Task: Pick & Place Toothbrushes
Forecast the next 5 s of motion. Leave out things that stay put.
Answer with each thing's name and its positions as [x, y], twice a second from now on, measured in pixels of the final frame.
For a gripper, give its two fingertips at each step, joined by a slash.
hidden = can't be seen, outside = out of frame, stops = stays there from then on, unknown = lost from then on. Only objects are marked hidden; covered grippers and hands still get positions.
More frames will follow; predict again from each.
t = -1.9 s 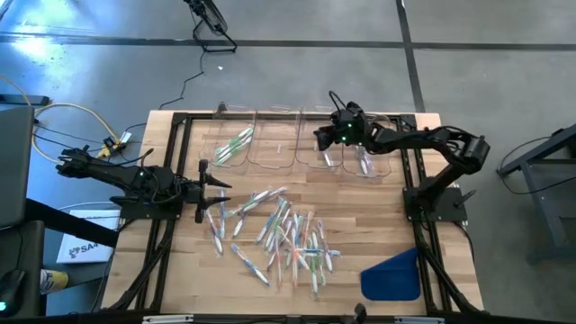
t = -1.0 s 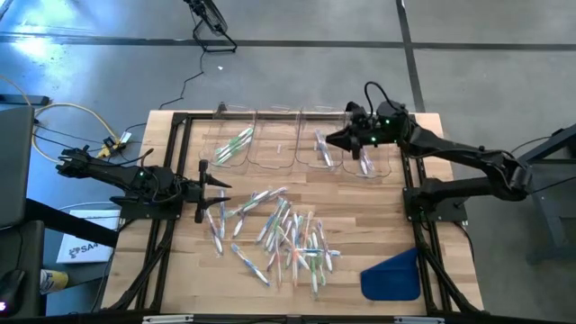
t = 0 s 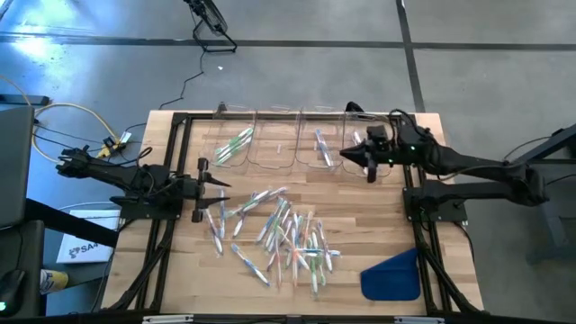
robot's left gripper: [232, 188]/[231, 199] [250, 201]/[247, 211] [268, 224]/[261, 231] [278, 230]/[270, 235] [283, 227]/[274, 232] [286, 230]/[277, 235] [286, 234]/[278, 238] [285, 234]/[277, 239] [283, 235]/[279, 237] [279, 236]/[279, 236] [283, 234]/[283, 234]

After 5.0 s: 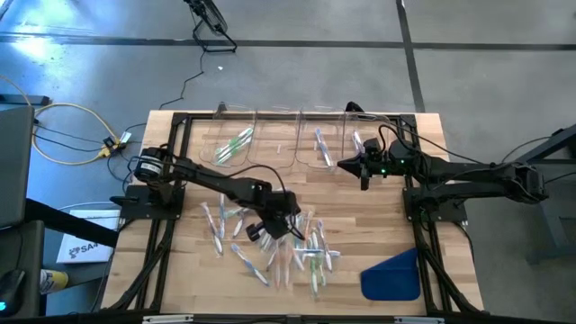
orange wrapped toothbrush: [292, 247] [296, 232] [302, 180] [295, 136] [287, 120] [280, 121] [275, 123] [274, 123] [273, 124] [273, 130] [274, 137]
robot's left gripper: [283, 234]/[283, 234] [283, 213]/[283, 213] [288, 176]/[288, 176] [278, 132]/[278, 132] [277, 116]/[277, 116] [269, 122]/[269, 122] [264, 128]/[264, 128] [261, 130]/[261, 130] [261, 131]/[261, 131] [264, 138]/[264, 138] [265, 139]/[265, 140]

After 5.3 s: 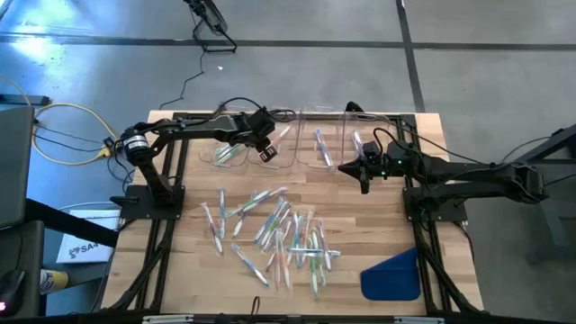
robot's left gripper: [264, 138]/[266, 142] [266, 130]/[267, 135] [279, 126]/[281, 133] [256, 142]/[257, 150] [230, 171]/[231, 178] [223, 173]/[223, 181] stops
robot's right gripper: [338, 168]/[338, 168] [338, 168]/[338, 168] [338, 167]/[338, 167] [337, 163]/[337, 163] [337, 163]/[337, 162] [336, 163]/[336, 163] [339, 161]/[340, 161] [340, 186]/[340, 186] [337, 207]/[337, 207] [336, 212]/[338, 211] [330, 213]/[339, 208]

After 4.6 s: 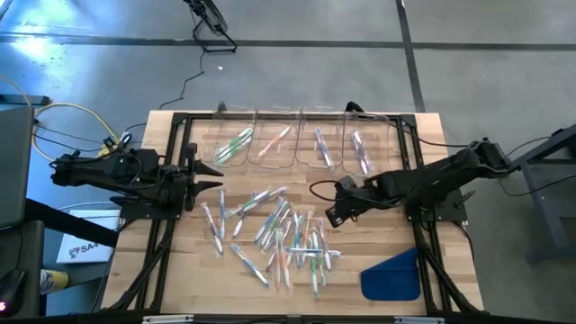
purple wrapped toothbrush: [325, 246] [325, 246] [325, 246] [325, 246] [325, 246] [325, 246] [327, 244] [328, 241] [329, 238] [329, 207] [344, 164]
robot's right gripper: [335, 212]/[338, 210] [328, 213]/[337, 208] [323, 213]/[332, 209] [321, 231]/[328, 227] [322, 244]/[329, 240] [323, 243]/[328, 240] [324, 241]/[324, 241] [325, 243]/[325, 243] [326, 235]/[326, 235] [327, 207]/[327, 207] [344, 160]/[344, 160]

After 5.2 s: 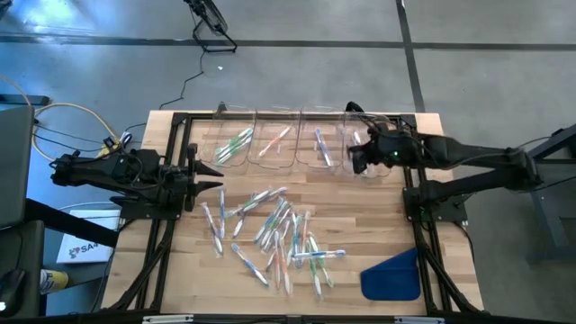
purple wrapped toothbrush: [350, 148] [361, 136] [360, 139] [359, 144] [360, 146] stops
robot's right gripper: [350, 148]/[350, 148] [364, 134]/[365, 134] [364, 137]/[364, 137] [363, 143]/[363, 143] [363, 145]/[363, 145] [361, 145]/[366, 143] [360, 141]/[366, 138] [352, 141]/[355, 139] [343, 150]/[343, 150] [339, 180]/[339, 180] [333, 202]/[333, 201]

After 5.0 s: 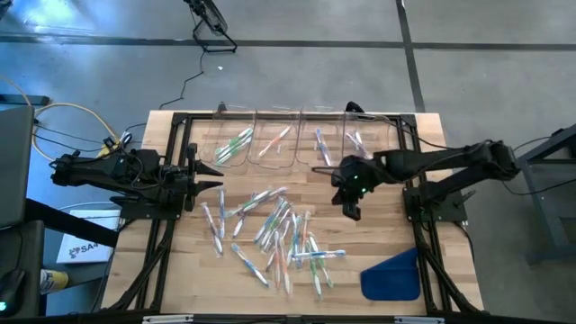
blue wrapped toothbrush: [320, 255] [320, 255] [320, 255] [320, 255] [319, 253] [319, 249] [318, 247] [317, 215] [316, 183] [317, 155] [320, 128]
robot's right gripper: [333, 205]/[333, 203] [341, 234]/[339, 224] [333, 246]/[332, 236] [333, 258]/[332, 249] [331, 256]/[331, 247] [331, 251]/[331, 249] [332, 248]/[332, 248] [328, 234]/[328, 233] [324, 190]/[324, 190] [324, 169]/[324, 168] [325, 140]/[325, 139]

